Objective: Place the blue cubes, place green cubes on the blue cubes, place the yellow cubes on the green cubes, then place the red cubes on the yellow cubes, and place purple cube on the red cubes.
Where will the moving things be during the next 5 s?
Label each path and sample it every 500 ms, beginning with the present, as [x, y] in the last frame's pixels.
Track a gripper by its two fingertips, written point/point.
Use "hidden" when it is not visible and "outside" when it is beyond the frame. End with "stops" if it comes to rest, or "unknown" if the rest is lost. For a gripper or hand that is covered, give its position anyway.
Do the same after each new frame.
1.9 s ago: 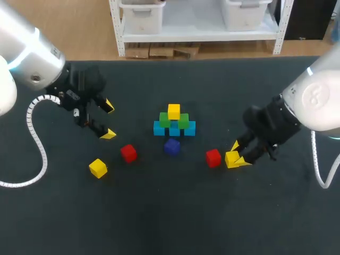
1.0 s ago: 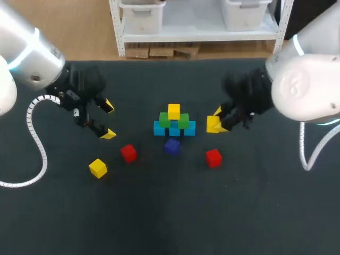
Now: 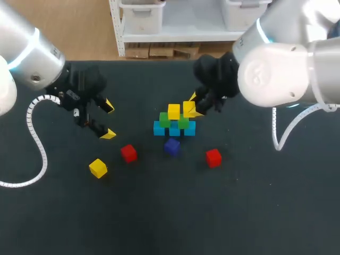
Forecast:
robot's right gripper: [192, 113]/[192, 104] [191, 113]/[191, 105] [191, 113]/[191, 105] [190, 114]/[190, 106] [189, 115]/[189, 106] [189, 115]/[189, 107] [188, 115]/[189, 107] [188, 115]/[189, 107] [188, 117]/[189, 105] [195, 113]/[197, 90] [225, 114]/[227, 90]

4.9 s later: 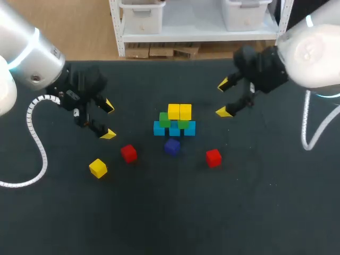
yellow cube: [98, 168] [98, 168] [98, 168] [98, 168] [98, 168] [98, 168] [100, 165] [110, 146] [120, 127] [135, 115] [146, 110]
robot's left gripper: [111, 111]/[112, 135] [111, 111]/[112, 135] [112, 113]/[110, 139] [106, 130]/[88, 157] [114, 143]/[96, 169] [108, 152]/[89, 177] [102, 162]/[94, 173] [104, 149]/[99, 158] [116, 119]/[114, 129] [135, 109]/[134, 118] [145, 103]/[143, 111]
robot's right gripper: [218, 113]/[220, 90] [249, 114]/[250, 91] [255, 115]/[254, 91] stops

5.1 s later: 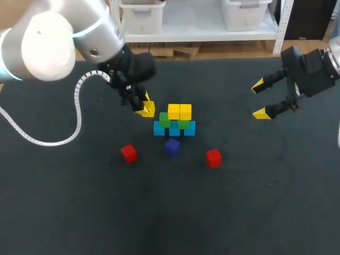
yellow cube: [148, 109] [158, 109] [159, 109] stops
robot's left gripper: [147, 104]/[145, 112] [157, 104]/[156, 112] [158, 104]/[157, 112] [160, 104]/[158, 112] [160, 104]/[159, 112] [161, 105]/[160, 112] [161, 105]/[160, 113] [161, 106]/[160, 113] [161, 106]/[160, 114] [162, 101]/[159, 117] [158, 91]/[153, 112]

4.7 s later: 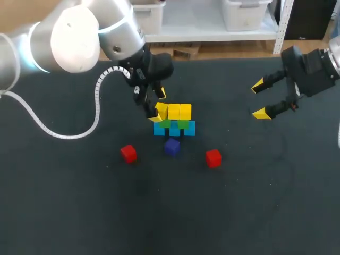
robot's left gripper: [162, 97]/[159, 119] [148, 93]/[144, 108] [139, 108]/[139, 109] [150, 111]/[150, 111] [153, 110]/[153, 110] [149, 109]/[149, 109] [135, 118]/[135, 118] [124, 128]/[126, 138] [120, 137]/[132, 160] [118, 139]/[131, 161] [123, 145]/[131, 159]

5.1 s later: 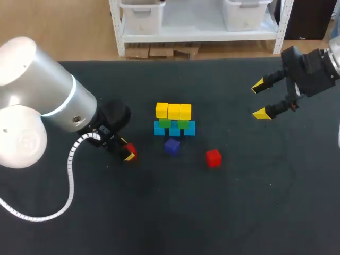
red cube: [129, 152] [133, 139] [142, 114] [152, 104] [163, 100] [167, 100] stops
robot's left gripper: [124, 146]/[130, 157] [131, 136]/[134, 145] [139, 104]/[138, 113] [155, 98]/[154, 107] [163, 96]/[161, 104] [168, 95]/[167, 103] stops

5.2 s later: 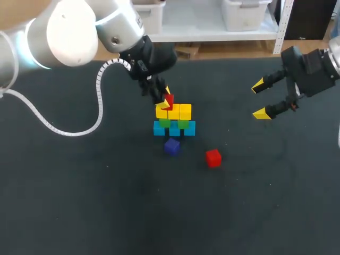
red cube: [214, 158] [214, 158] [214, 158] [214, 158] [214, 158] [214, 158] [214, 158] [214, 158] [214, 159] [212, 143] [210, 115]
robot's left gripper: [168, 98]/[166, 106] [169, 92]/[165, 109] [155, 82]/[150, 105] [123, 94]/[119, 119] [104, 98]/[99, 125] stops
robot's right gripper: [255, 115]/[254, 91] [255, 115]/[254, 91] [255, 115]/[254, 91] [255, 115]/[254, 91] [255, 115]/[254, 91] [246, 142]/[237, 115] [232, 163]/[218, 137] [223, 166]/[209, 141] [219, 162]/[212, 150] [216, 153]/[212, 145] [213, 117]/[213, 108]

